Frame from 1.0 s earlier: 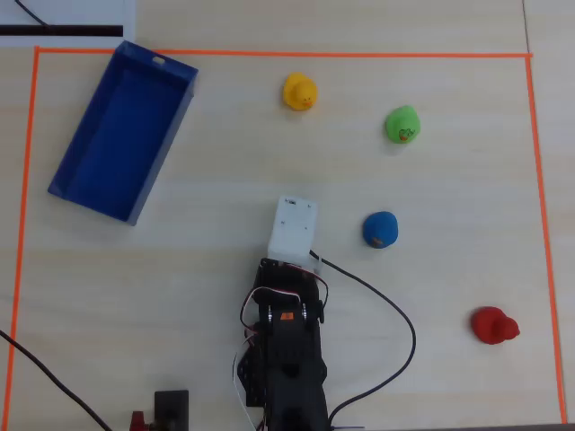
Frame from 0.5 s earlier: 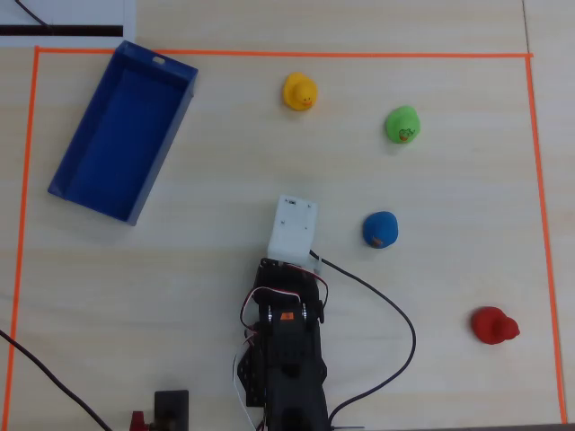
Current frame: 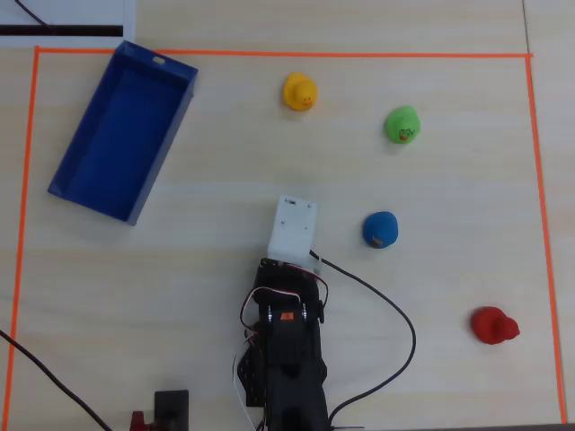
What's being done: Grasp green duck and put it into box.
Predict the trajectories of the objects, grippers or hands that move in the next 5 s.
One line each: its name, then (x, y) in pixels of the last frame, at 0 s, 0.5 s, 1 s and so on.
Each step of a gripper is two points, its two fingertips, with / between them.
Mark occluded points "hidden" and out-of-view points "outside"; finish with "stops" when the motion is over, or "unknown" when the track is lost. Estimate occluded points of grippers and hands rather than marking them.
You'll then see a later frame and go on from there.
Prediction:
gripper: (282, 267)/(281, 267) (282, 267)/(281, 267) (282, 267)/(281, 267) (318, 236)/(302, 227) (482, 154)/(455, 118) (490, 123)/(461, 84) (461, 118)/(433, 85) (437, 130)/(410, 100) (414, 134)/(390, 107) (408, 132)/(405, 127) (223, 132)/(218, 127)

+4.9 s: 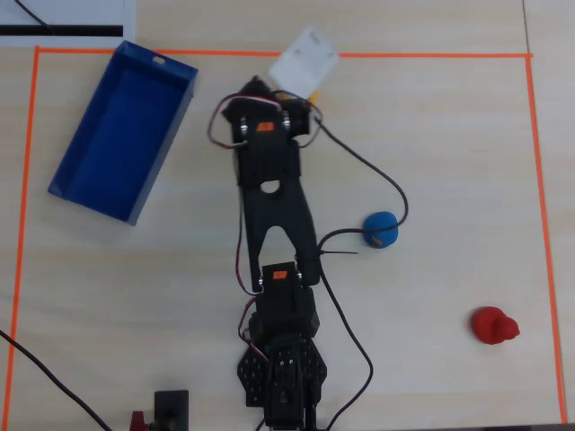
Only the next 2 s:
gripper: (271, 113)/(265, 108) (112, 162)/(105, 160) (157, 131)/(107, 108) (271, 155)/(271, 155) (276, 245)/(276, 245)

